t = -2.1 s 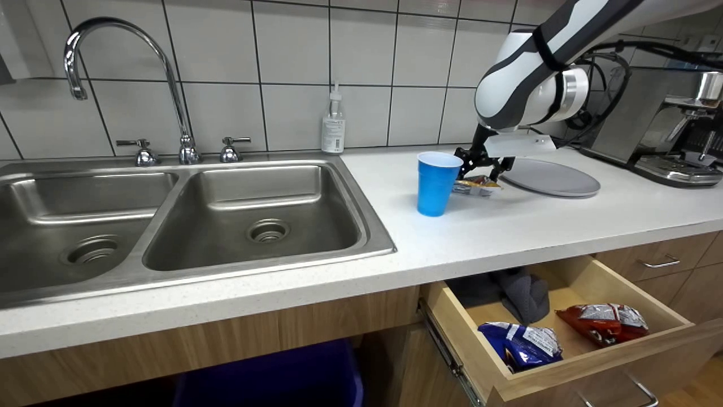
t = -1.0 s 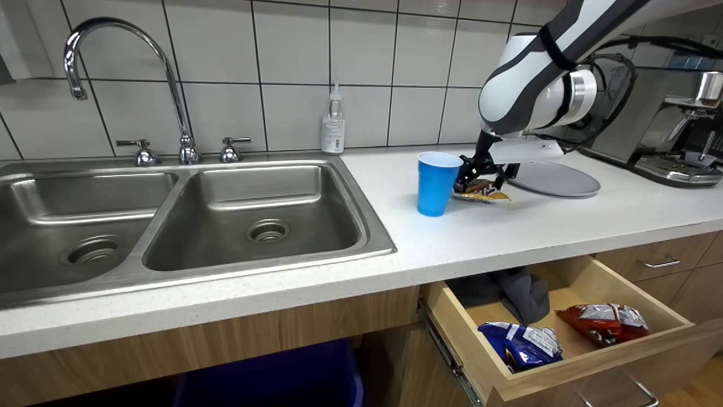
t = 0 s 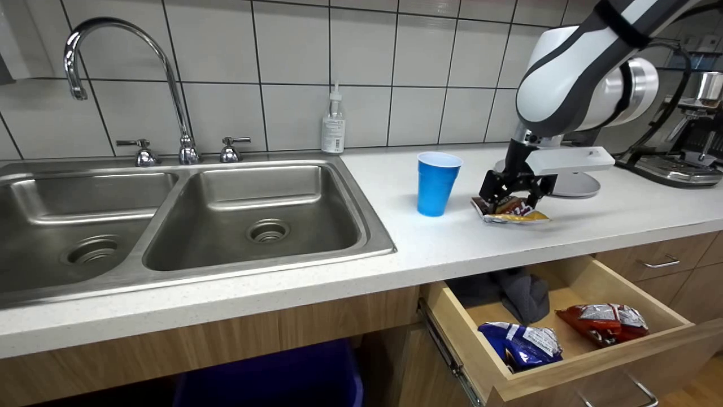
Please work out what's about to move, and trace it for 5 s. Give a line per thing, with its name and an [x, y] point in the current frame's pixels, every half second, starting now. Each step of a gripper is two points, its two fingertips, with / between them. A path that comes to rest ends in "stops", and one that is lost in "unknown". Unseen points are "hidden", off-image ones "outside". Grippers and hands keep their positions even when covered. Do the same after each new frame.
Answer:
brown and yellow snack bag: [511, 210] [522, 225] [534, 239] [531, 263] [525, 289] [522, 303] stops
gripper: [526, 211]/[492, 216] [540, 224]/[504, 232] [557, 238]/[520, 248] [578, 249]/[539, 259] [584, 248]/[544, 259] [582, 247]/[542, 258] [582, 247]/[542, 258] [582, 247]/[542, 258] [583, 244]/[545, 257] [610, 231]/[571, 245] [646, 224]/[610, 239]

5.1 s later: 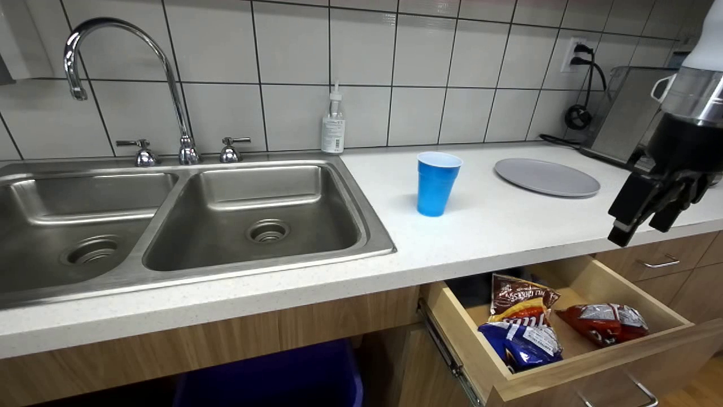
brown and yellow snack bag: [522, 303] [522, 303] [522, 303] [522, 303] [522, 303] [522, 303] [522, 303] [519, 300] [516, 298] [512, 293] [508, 288]
wooden drawer with metal handle: [568, 335] [568, 335] [568, 335] [568, 335] [568, 335] [568, 335] [568, 335] [565, 333] [561, 330] [556, 327] [551, 324]
blue chip bag: [521, 345] [521, 345] [521, 345] [521, 345] [521, 345] [521, 345] [521, 345] [517, 340] [512, 335] [507, 329] [502, 323]
red chip bag: [603, 323] [603, 323] [603, 323] [603, 323] [603, 323] [603, 323] [603, 323] [599, 320] [595, 316] [589, 311] [582, 305]
gripper: [653, 227]/[618, 243] [673, 233]/[639, 249] [712, 262]/[678, 279] outside/[703, 301] outside/[721, 337] outside [722, 368]/[701, 402] [691, 375]/outside [674, 366]/[647, 395] [665, 355]/[636, 380] [650, 341]/[615, 359]

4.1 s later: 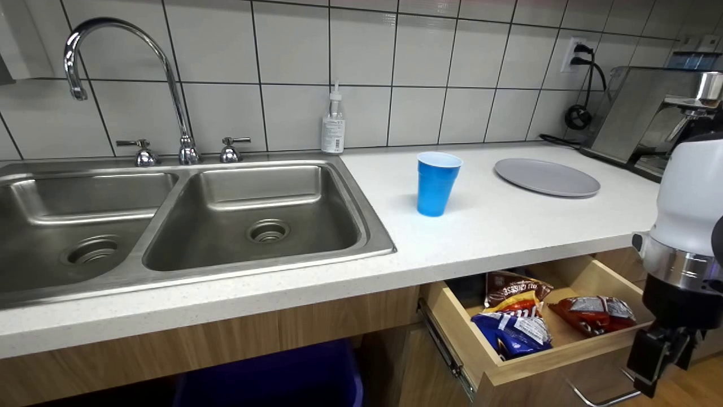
brown and yellow snack bag: [515, 297] [511, 292] [507, 288] [504, 284] [500, 280] [494, 274] hidden hidden hidden hidden hidden
wooden drawer with metal handle: [560, 330] [555, 327] [550, 324] [545, 321] [541, 318] [533, 312] [526, 306] [520, 301] [516, 298] stops
blue chip bag: [512, 335] [506, 328] [501, 322] [497, 316] [492, 311] [482, 299] [472, 288] [465, 279] hidden hidden hidden
red chip bag: [594, 315] [588, 310] [581, 304] [576, 299] [570, 295] [558, 284] [546, 275] [538, 268] hidden hidden hidden
gripper: [673, 365]/[646, 393] [663, 354]/[633, 378] [649, 339]/[613, 357] [640, 332]/[603, 348] [639, 328]/[601, 343] [629, 305]/[592, 319] [614, 293]/[578, 307] [603, 282]/[567, 294] [594, 272]/[559, 284] [591, 268]/[556, 280] [602, 265]/[566, 276]

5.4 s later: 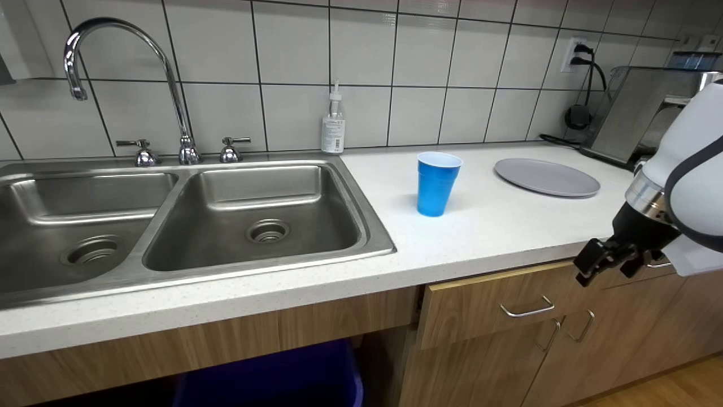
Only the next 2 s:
gripper: [622, 273]/[583, 283] [648, 280]/[608, 291] [656, 261]/[617, 273] [658, 236]/[618, 248] [663, 224]/[620, 233]

